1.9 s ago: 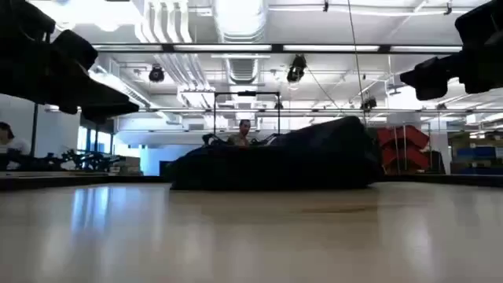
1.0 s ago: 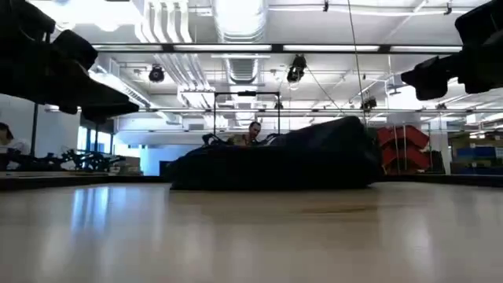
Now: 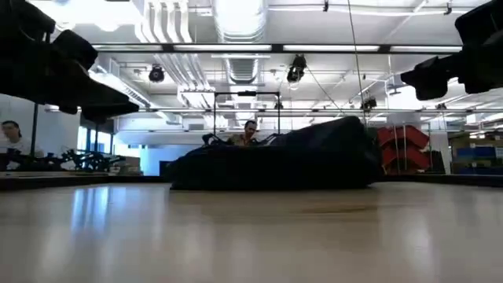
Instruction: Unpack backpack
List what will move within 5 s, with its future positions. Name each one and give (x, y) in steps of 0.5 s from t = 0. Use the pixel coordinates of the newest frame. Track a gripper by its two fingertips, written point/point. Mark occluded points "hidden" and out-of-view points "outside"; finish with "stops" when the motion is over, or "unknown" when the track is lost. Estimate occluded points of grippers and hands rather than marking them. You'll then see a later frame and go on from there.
left gripper: (139, 107)/(135, 110) (141, 102)/(137, 105) (144, 85)/(140, 88) (152, 74)/(149, 78) (193, 51)/(188, 57) (214, 6)/(209, 9) (213, 2)/(204, 10) (209, 0)/(203, 1) (211, 2)/(207, 5) outside (224, 48)/(220, 51)

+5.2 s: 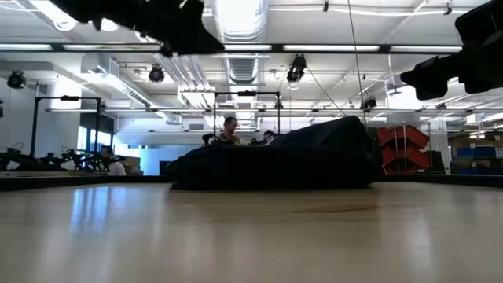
left gripper: (224, 48)/(220, 51) (223, 74)/(221, 83) (230, 79)/(227, 90) (242, 63)/(238, 74) (240, 71)/(236, 80) (222, 94)/(218, 101) (212, 120)/(209, 123) (203, 129)/(199, 133) (204, 151)/(200, 153) (220, 162)/(214, 164) (236, 159)/(229, 163)
right gripper: (400, 75)/(402, 80) (400, 75)/(402, 80) (400, 75)/(403, 80) (400, 75)/(403, 80) (398, 62)/(401, 67) (397, 29)/(398, 34) (400, 30)/(381, 50) (337, 90)/(334, 98) (284, 133)/(289, 136) (275, 140)/(282, 144) (276, 143)/(287, 149)

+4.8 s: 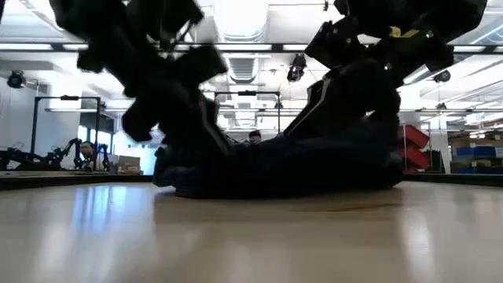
left gripper: (233, 160)/(226, 164) (240, 157)/(234, 161) (239, 165)/(233, 168) (229, 156)/(223, 160) (221, 159)/(215, 162) (218, 177)/(213, 179) (217, 179)/(212, 182) (216, 179)/(211, 182) (216, 179)/(211, 182) (215, 180)/(211, 183) (212, 181)/(207, 184)
right gripper: (277, 140)/(286, 145) (275, 148)/(288, 155) (252, 147)/(254, 158) (237, 146)/(237, 155) (229, 155)/(234, 162) (222, 172)/(235, 177) (220, 168)/(225, 173) (214, 165)/(217, 169) (214, 156)/(218, 159) (224, 145)/(228, 149) (265, 140)/(270, 143)

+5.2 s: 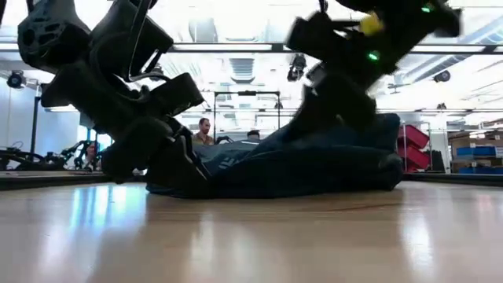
dark navy backpack: (282, 160) (282, 160) (282, 160) (282, 160) (275, 159) (265, 155) (262, 157) (259, 160) (258, 161) (246, 148) (226, 128)
left gripper: (211, 182)/(206, 185) (211, 182)/(206, 185) (209, 181)/(205, 184) (206, 178)/(201, 182) (182, 177)/(177, 180) (160, 90)/(154, 92) (225, 119)/(218, 122) (290, 149)/(282, 153) (314, 161)/(307, 165) (243, 131)/(236, 135) (170, 75)/(165, 80)
right gripper: (281, 138)/(286, 141) (280, 150)/(286, 153) (281, 154)/(288, 157) (288, 145)/(293, 148) (358, 117)/(363, 119) (361, 86)/(365, 92) (344, 95)/(348, 100) (327, 104)/(331, 108) (328, 98)/(333, 103) (344, 96)/(348, 100) (340, 99)/(344, 103)

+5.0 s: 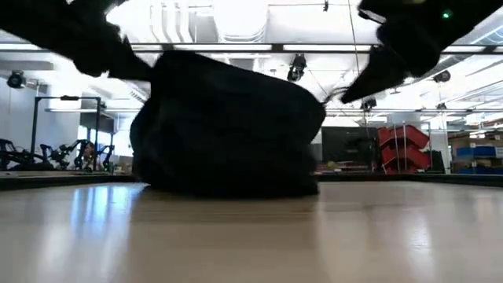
dark navy backpack: (226, 128) (207, 138) (207, 138) (208, 141) (206, 138) (205, 136) (170, 112) (127, 100) (131, 103) (147, 110) (153, 117)
left gripper: (170, 75)/(165, 80) (170, 35)/(160, 38) (258, 57)/(256, 72) (311, 126)/(296, 152) (283, 107)/(272, 124) (256, 89)/(247, 97) outside outside outside outside outside
right gripper: (340, 99)/(344, 103) (296, 121)/(300, 125) (289, 113)/(295, 118) (298, 129)/(303, 134) (312, 108)/(316, 113) (326, 87)/(330, 91) (309, 94)/(313, 99) (286, 109)/(290, 113) (290, 106)/(294, 109) (300, 98)/(304, 101) (289, 72)/(293, 77)

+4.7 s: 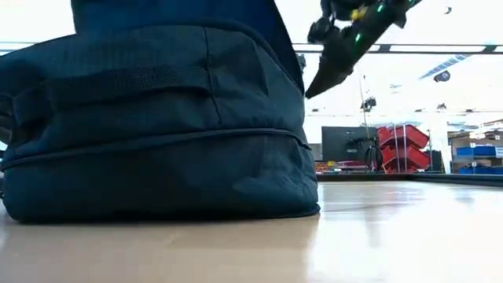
dark navy backpack: (153, 112) (153, 120) (171, 134) (220, 150) (265, 155) (256, 155) (245, 155) (249, 155) (252, 156) (242, 156) (227, 156)
white mesh zip pouch: hidden hidden hidden hidden hidden hidden hidden (302, 86) (344, 70) (367, 94) (386, 136)
left gripper: outside (189, 71)/(179, 77) (187, 94)/(178, 100) (177, 112)/(171, 118) (167, 97)/(164, 103) (173, 90)/(169, 94) (181, 103)/(177, 106) (181, 141)/(175, 144) (167, 169)/(159, 172) (160, 153)/(153, 156) (162, 118)/(155, 121)
right gripper: (304, 94)/(308, 98) (279, 58)/(283, 63) (290, 86)/(300, 93) (311, 125)/(329, 132) (310, 123)/(334, 129) (300, 130)/(319, 135) (273, 105)/(279, 108) (301, 32)/(307, 34) outside outside outside

